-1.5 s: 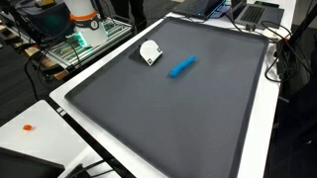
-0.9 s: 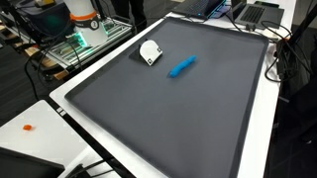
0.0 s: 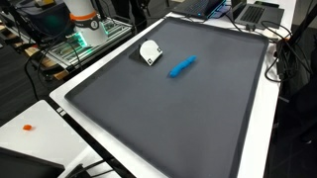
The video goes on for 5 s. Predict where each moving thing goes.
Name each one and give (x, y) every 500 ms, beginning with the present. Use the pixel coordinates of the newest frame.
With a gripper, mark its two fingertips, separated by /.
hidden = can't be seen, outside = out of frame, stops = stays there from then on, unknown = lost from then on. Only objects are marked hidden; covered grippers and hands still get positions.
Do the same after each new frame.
white dough scraper: (151, 52) (151, 52) (151, 52) (151, 52) (151, 52) (151, 52) (151, 52) (152, 52) (153, 52) (154, 51) (161, 43)
gripper: (150, 16)/(167, 7) (146, 27)/(164, 23) (143, 32)/(161, 32) (143, 36)/(160, 36) (145, 42)/(162, 41) (145, 45)/(162, 44) (146, 48)/(163, 48) (149, 50)/(163, 51) (154, 52)/(159, 53) (157, 52)/(157, 52) (161, 45)/(161, 45)

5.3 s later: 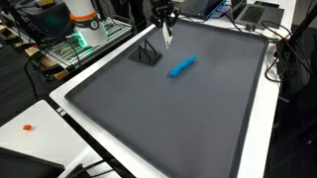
white dough scraper: (167, 35) (184, 24) (189, 26) (194, 29) (193, 30) (191, 33) (194, 41) (197, 49) (197, 52) (198, 54) (198, 55)
gripper: (169, 36)/(170, 36) (182, 24)/(182, 24) (188, 27)/(189, 27) (191, 31)/(192, 31) (191, 31)/(192, 31) (187, 36)/(188, 36) (191, 44)/(191, 44) (193, 52)/(193, 51) (195, 55)/(195, 55) (195, 57)/(195, 57) (194, 58)/(194, 58)

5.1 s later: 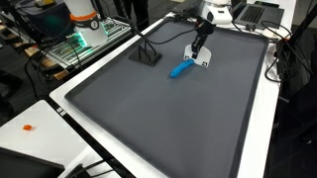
white dough scraper: (198, 55) (198, 54) (200, 51) (201, 48) (201, 47) (197, 51) (192, 54) stops
gripper: (194, 58)/(194, 58) (195, 56)/(195, 56) (197, 52)/(197, 51) (201, 47)/(201, 46) (197, 51)/(197, 50) (190, 55)/(191, 55) (188, 57)/(188, 57) (187, 59)/(188, 59) (187, 60)/(188, 60) (188, 59)/(188, 59) (189, 57)/(189, 57)

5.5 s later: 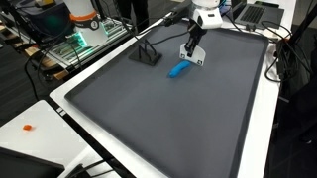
white dough scraper: (193, 54) (196, 50) (194, 51) (191, 55) (188, 58) (186, 60) (186, 60) (186, 60) (187, 59) (188, 57) (189, 56)
gripper: (189, 56)/(190, 56) (193, 52)/(193, 52) (191, 55)/(191, 54) (187, 58)/(187, 58) (184, 60)/(185, 60) (183, 62)/(183, 61) (182, 62)/(183, 62) (183, 61)/(183, 61) (183, 61)/(184, 61) (185, 59)/(185, 59) (186, 57)/(186, 57)

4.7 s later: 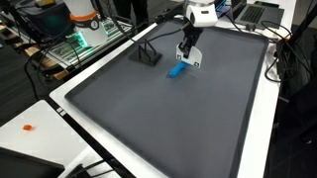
white dough scraper: (189, 55) (188, 57) (183, 60) (181, 62) (180, 62) (180, 63) (180, 61) (181, 56) (180, 50) (172, 41) (165, 35)
gripper: (186, 58)/(186, 57) (184, 58)/(185, 58) (179, 62)/(180, 62) (177, 64)/(178, 63) (176, 65)/(176, 65) (176, 65)/(176, 65) (176, 65)/(177, 65) (178, 62)/(179, 62) (178, 52)/(178, 52) (170, 40)/(171, 39) (164, 34)/(164, 34)

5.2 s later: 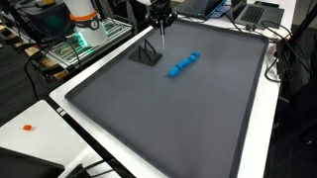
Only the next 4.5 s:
white dough scraper: (162, 35) (156, 41) (155, 45) (154, 48) (154, 50) stops
gripper: (162, 34)/(163, 34) (157, 40)/(158, 40) (157, 45)/(157, 45) (156, 47)/(157, 47) (156, 49)/(156, 49) (156, 52)/(157, 52) (156, 52)/(157, 52) (155, 52)/(157, 53) (151, 51)/(163, 52) (147, 46)/(165, 46)

